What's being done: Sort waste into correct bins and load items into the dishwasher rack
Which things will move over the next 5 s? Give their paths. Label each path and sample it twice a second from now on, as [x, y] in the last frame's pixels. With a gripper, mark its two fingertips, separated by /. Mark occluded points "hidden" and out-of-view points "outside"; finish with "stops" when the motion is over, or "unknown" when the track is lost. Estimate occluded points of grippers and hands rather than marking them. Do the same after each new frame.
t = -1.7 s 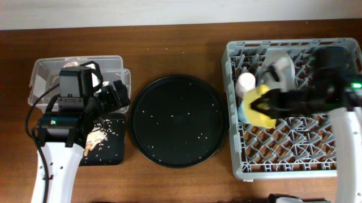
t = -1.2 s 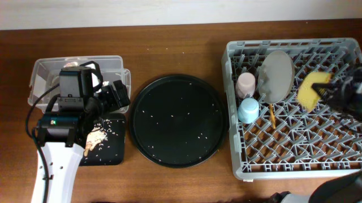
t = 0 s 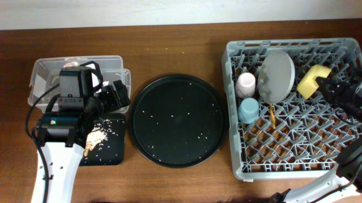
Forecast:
yellow bowl: [313, 81] [309, 82] [311, 88] [315, 95] [316, 98] [316, 101] stops
robot's right gripper: [316, 79]/[316, 79] [308, 78]/[308, 78] [316, 94]/[315, 96] [331, 99]/[332, 108] [316, 74]/[318, 76] [313, 96]/[314, 96] [310, 71]/[324, 81] [253, 64]/[278, 64] [242, 67]/[267, 65] [268, 80]/[303, 68] [290, 130]/[339, 115]

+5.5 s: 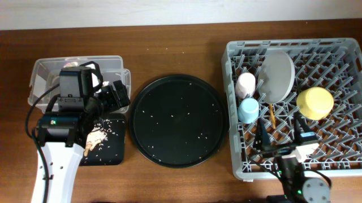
robot's left gripper: [96, 99]/[125, 89] [96, 99]/[125, 89] [96, 99]/[125, 89] [96, 99]/[125, 89] [89, 104]/[120, 94] [89, 144]/[119, 137] [92, 125]/[119, 121] [93, 130]/[121, 127] stops
robot's right gripper: [260, 118]/[292, 113] [255, 123]/[284, 122] stops

